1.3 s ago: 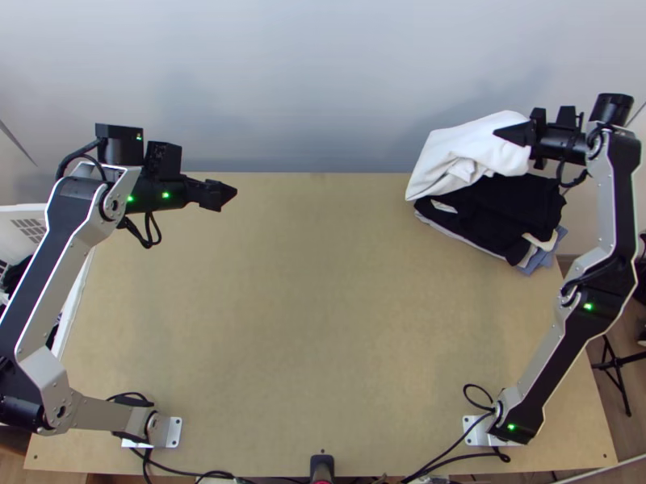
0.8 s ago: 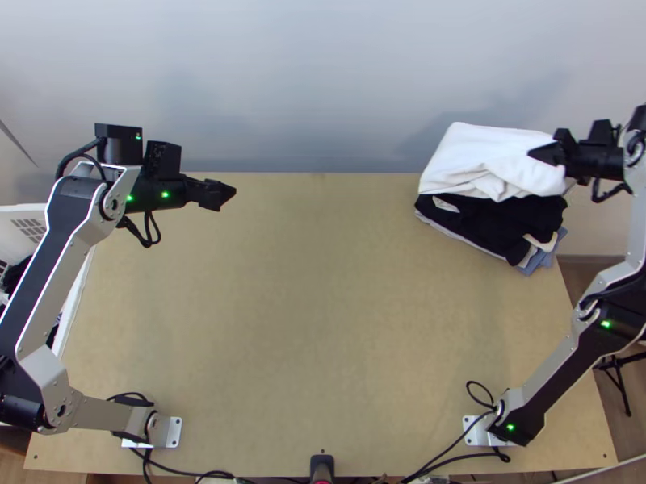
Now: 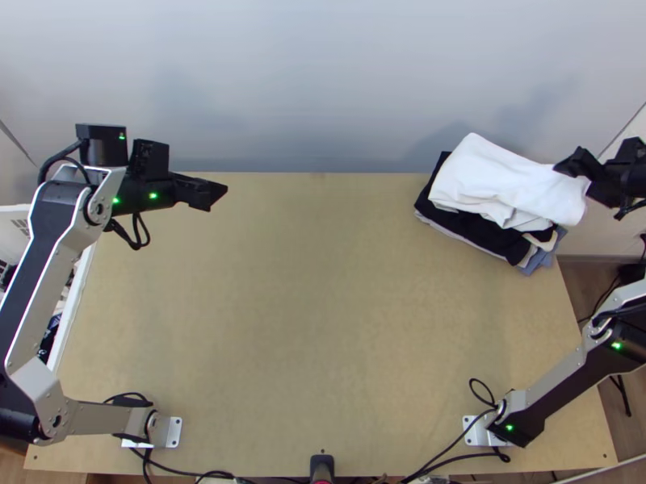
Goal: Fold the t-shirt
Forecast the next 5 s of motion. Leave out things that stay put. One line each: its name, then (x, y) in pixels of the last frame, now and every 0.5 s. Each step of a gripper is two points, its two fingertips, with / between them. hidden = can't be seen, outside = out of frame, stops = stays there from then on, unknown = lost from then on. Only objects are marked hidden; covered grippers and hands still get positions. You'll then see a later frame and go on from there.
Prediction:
robot's left gripper: (197, 183)/(228, 190) (186, 181)/(217, 187) (175, 177)/(207, 181) (171, 179)/(204, 182) (156, 173)/(193, 175) (112, 168)/(155, 168) (69, 183)/(117, 178) (25, 246)/(77, 236) (56, 293)/(100, 278) (98, 306)/(134, 293) (103, 307)/(140, 295)
robot's right gripper: (550, 166)/(575, 187) (605, 117)/outside (529, 159)/(570, 169) (518, 187)/(555, 198) (536, 125)/(581, 137) (479, 146)/(515, 151) (508, 106)/(553, 111) (604, 169)/outside (521, 270)/(571, 270) (468, 288)/(509, 286) (468, 290)/(509, 289)

